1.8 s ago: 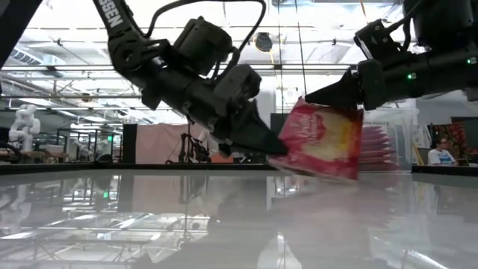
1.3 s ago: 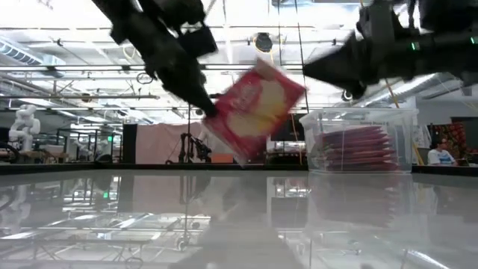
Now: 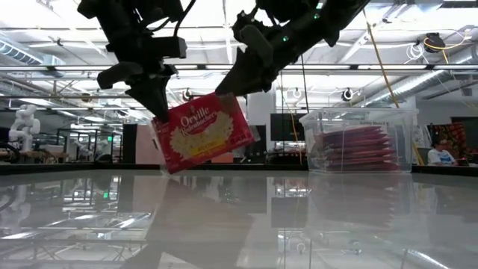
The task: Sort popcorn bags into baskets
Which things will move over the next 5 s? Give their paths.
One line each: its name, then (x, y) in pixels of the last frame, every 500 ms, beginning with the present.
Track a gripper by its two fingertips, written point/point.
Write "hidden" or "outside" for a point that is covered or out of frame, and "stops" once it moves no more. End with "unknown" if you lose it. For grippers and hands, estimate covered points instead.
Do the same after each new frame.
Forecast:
red popcorn bag: (203, 133) (207, 133) (236, 139) (290, 93) (331, 71) (343, 88) (340, 106) (338, 111) (344, 125) (348, 132) (348, 132)
robot's left gripper: (167, 119)/(167, 120) (173, 116)/(173, 117) (184, 112)/(185, 118) (192, 105)/(196, 107) (217, 73)/(221, 70) (216, 67)/(218, 63) (216, 65)/(217, 61) (216, 65)/(217, 61) (216, 65)/(217, 61) (214, 68)/(215, 65) (213, 69)/(215, 65)
robot's right gripper: (219, 92)/(223, 96) (226, 103)/(227, 103) (256, 110)/(256, 110) (305, 51)/(305, 52) (344, 42)/(344, 42) (342, 66)/(342, 66) (341, 83)/(341, 83) (335, 87)/(336, 87) (340, 89)/(342, 90) (348, 89)/(350, 90) (353, 116)/(354, 116)

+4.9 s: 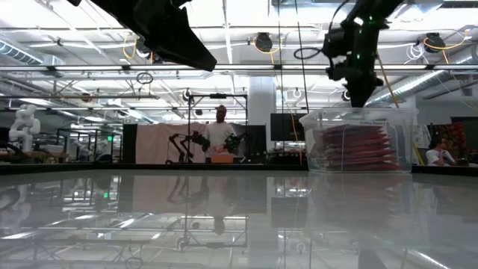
robot's left gripper: (214, 68)/(215, 65) (214, 73)/(216, 71) (213, 79)/(217, 78) (176, 94)/(179, 94) (158, 99)/(160, 99) (155, 101)/(155, 100) (139, 94)/(139, 94) (130, 89)/(130, 89) (129, 89)/(128, 88) (126, 74)/(126, 73) (117, 66)/(117, 66)
robot's right gripper: (355, 109)/(356, 109) (337, 112)/(338, 112) (298, 47)/(298, 49) (306, 58)/(306, 59) (326, 75)/(325, 76) (340, 78)/(339, 79) (346, 79)/(345, 81) (347, 78)/(346, 79) (351, 64)/(350, 65) (357, 70)/(356, 71) (356, 79)/(355, 79)

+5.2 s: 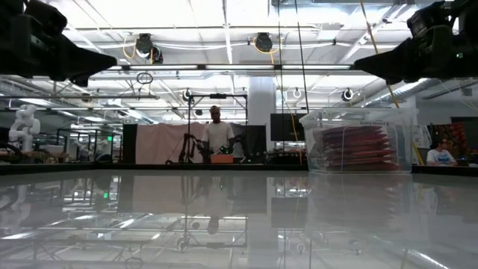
robot's right gripper: (357, 74)/(357, 74) (358, 76)/(357, 77) (359, 77)/(358, 77) (370, 66)/(369, 67) (371, 77)/(369, 78) stops

